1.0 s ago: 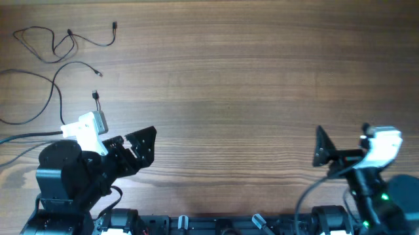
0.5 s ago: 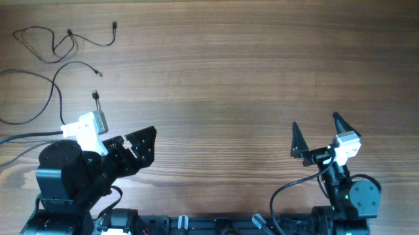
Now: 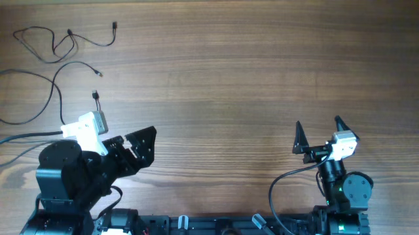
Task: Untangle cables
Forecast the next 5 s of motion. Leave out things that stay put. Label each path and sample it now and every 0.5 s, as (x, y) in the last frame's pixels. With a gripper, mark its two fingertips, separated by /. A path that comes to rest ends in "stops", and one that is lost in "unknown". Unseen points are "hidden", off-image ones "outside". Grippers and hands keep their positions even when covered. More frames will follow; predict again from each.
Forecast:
robot's left gripper: (123, 137)/(154, 129) (123, 137)/(153, 129) (123, 137)/(153, 129) (123, 138)/(154, 129) (121, 134)/(155, 133) (123, 123)/(158, 131) (115, 120)/(150, 124) (103, 125)/(139, 124) stops

